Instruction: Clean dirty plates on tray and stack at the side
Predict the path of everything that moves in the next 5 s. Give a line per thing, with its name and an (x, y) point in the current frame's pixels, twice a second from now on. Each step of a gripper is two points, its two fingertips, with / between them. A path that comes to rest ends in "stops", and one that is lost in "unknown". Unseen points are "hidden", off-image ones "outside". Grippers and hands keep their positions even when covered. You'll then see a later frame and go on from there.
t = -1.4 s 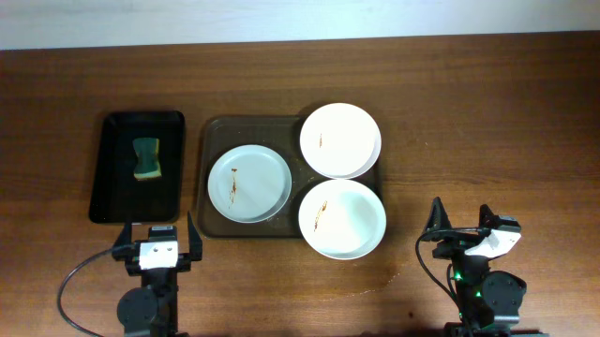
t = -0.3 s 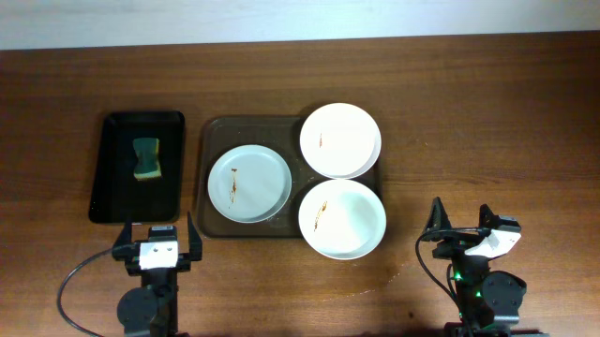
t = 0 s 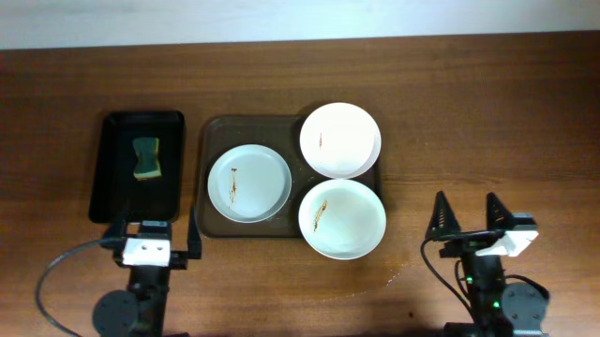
green and yellow sponge: (147, 158) (147, 158) (147, 158) (147, 158) (155, 158) (241, 152) (244, 166) (246, 163) (235, 173) (225, 181) (195, 107)
pale blue plate: (249, 183) (249, 183) (249, 183) (246, 185) (245, 186) (257, 174) (261, 164) (257, 168) (246, 175) (246, 167) (248, 175)
robot's left gripper: (132, 203)/(190, 206) (155, 114)/(202, 121) (110, 146)/(157, 134) (123, 151)/(157, 141) (152, 160)/(152, 160) (238, 143)/(238, 143) (252, 192)/(252, 192) (244, 144)/(244, 144) (232, 179)/(232, 179) (225, 190)/(225, 190) (196, 105)/(196, 105)
robot's right gripper: (440, 193)/(487, 194) (417, 116)/(462, 120) (268, 170)/(290, 167) (283, 181)/(283, 181) (283, 180)/(283, 180) (296, 171)/(296, 171) (298, 169)/(298, 169) (294, 170)/(294, 170) (282, 179)/(282, 179) (282, 175)/(282, 175) (288, 176)/(289, 176)

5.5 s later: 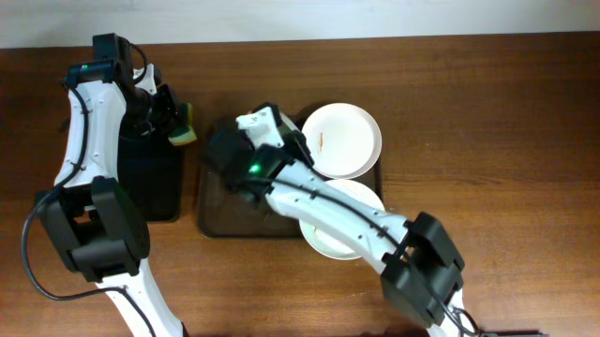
green and yellow sponge: (182, 125) (181, 127) (180, 128) (179, 130) (178, 130) (178, 130) (212, 139) (229, 149) (245, 159) (258, 167) (254, 167)
pale blue plate: (272, 140) (388, 136) (446, 148) (435, 162) stops
greenish white plate: (342, 219) (342, 219) (342, 219) (342, 219) (330, 231) (262, 197) (260, 188) (261, 181) (262, 173) (262, 167) (262, 167)
robot's left gripper: (181, 122)/(181, 122) (179, 123)/(179, 123) (179, 125)/(179, 125) (178, 126)/(178, 126) (177, 126)/(177, 126) (177, 126)/(177, 126) (209, 134)/(209, 134) (247, 206)/(247, 206) (239, 147)/(239, 147) (264, 152)/(264, 152) (239, 207)/(239, 207)
robot's right gripper: (303, 137)/(303, 136) (329, 128)/(329, 128) (490, 166)/(490, 166) (405, 184)/(430, 194) (371, 245)/(371, 245) (301, 197)/(308, 198) (300, 188)/(300, 188) (300, 189)/(300, 189) (299, 180)/(299, 180) (300, 181)/(300, 181) (294, 186)/(295, 186)

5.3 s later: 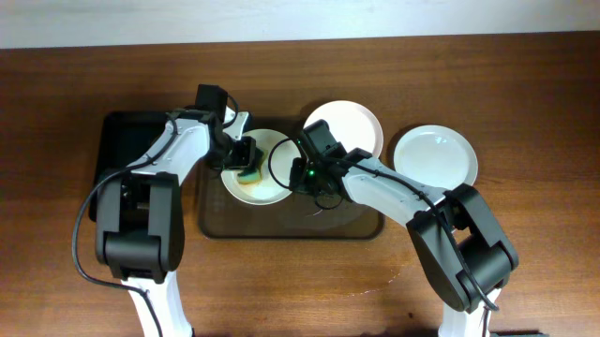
green and yellow sponge: (251, 167) (200, 114) (199, 119) (199, 119) (200, 119) (200, 119) (201, 119) (201, 119) (201, 118) (203, 118) (216, 128)
greenish white plate: (262, 167) (252, 181) (277, 144) (283, 140) (352, 150) (420, 159) (434, 161) stops
pinkish white plate: (342, 139) (342, 139) (342, 139) (342, 139) (342, 139) (342, 139) (322, 150) (297, 165) (287, 166) (279, 165) (272, 166)
robot's left gripper: (251, 163)/(251, 163) (201, 108)/(201, 108) (199, 113)/(199, 113) (199, 113)/(199, 113) (200, 114)/(200, 114) (200, 114)/(200, 114) (200, 113)/(200, 113) (200, 113)/(200, 113) (200, 114)/(200, 114) (201, 112)/(201, 112) (227, 122)/(227, 122)
robot's right gripper: (298, 182)/(298, 182) (292, 180)/(292, 180) (314, 149)/(314, 149) (311, 145)/(311, 145) (494, 163)/(494, 163) (423, 157)/(447, 169) (366, 171)/(375, 174) (328, 196)/(336, 197) (318, 149)/(334, 149) (313, 165)/(323, 165) (310, 167)/(311, 167)

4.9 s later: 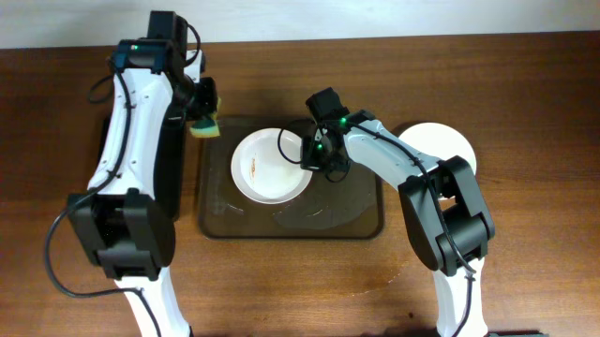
green and yellow sponge: (206, 119) (244, 153) (270, 196) (259, 137) (263, 169) (263, 162) (240, 151) (225, 120) (226, 129) stops
pinkish white plate: (272, 166) (272, 166) (272, 178) (271, 152) (274, 166) (269, 160) (267, 163) (285, 175) (324, 136) (347, 128) (388, 134)
robot's left gripper: (206, 113)/(206, 113) (256, 155)/(256, 155) (272, 200)/(272, 200) (254, 128)/(254, 128) (265, 169)/(265, 169) (263, 159)/(263, 159) (239, 151)/(239, 151) (223, 112)/(223, 112) (227, 123)/(227, 123) stops
robot's right gripper: (310, 165)/(311, 165) (310, 167)/(311, 167) (309, 170)/(309, 170) (308, 164)/(308, 164) (311, 167)/(311, 167) (309, 166)/(309, 166) (305, 167)/(306, 167) (328, 167)/(329, 167) (358, 142)/(359, 142) (358, 127)/(359, 127) (394, 142)/(395, 142)

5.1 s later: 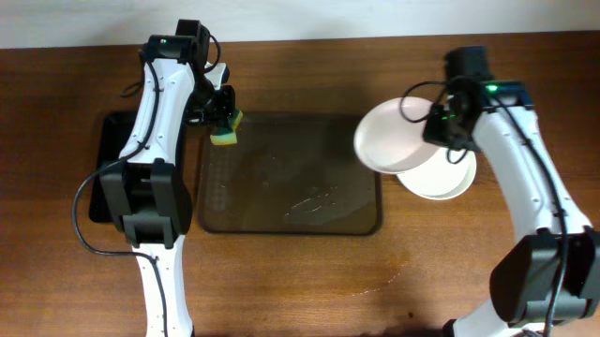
green and yellow sponge: (226, 128) (198, 125) (152, 136) (149, 160) (152, 165) stops
pinkish white plate: (399, 136) (435, 151) (433, 160) stops
robot's left gripper: (227, 123)/(227, 123) (224, 124)/(224, 124) (134, 123)/(134, 123) (128, 155)/(163, 146) (103, 107)/(158, 95) (105, 108)/(160, 96) (106, 108)/(161, 96) (106, 108)/(161, 96) (106, 108)/(161, 96) (102, 95)/(157, 82) (110, 177)/(167, 166)
robot's right gripper: (444, 138)/(444, 138) (454, 163)/(489, 181) (427, 144)/(469, 162) (427, 145)/(469, 163) (447, 132)/(498, 146) (458, 159)/(515, 167) (430, 182)/(482, 177) (418, 201)/(464, 197) (415, 205)/(461, 201) stops

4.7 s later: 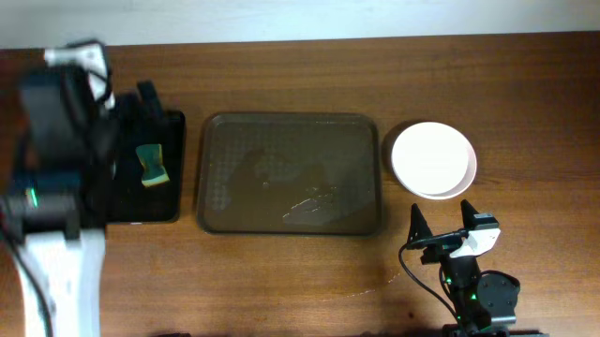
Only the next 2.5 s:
robot's left gripper: (90, 103)/(151, 90) (120, 193)/(179, 190) (141, 208)/(196, 209) (146, 211)/(199, 214) stops

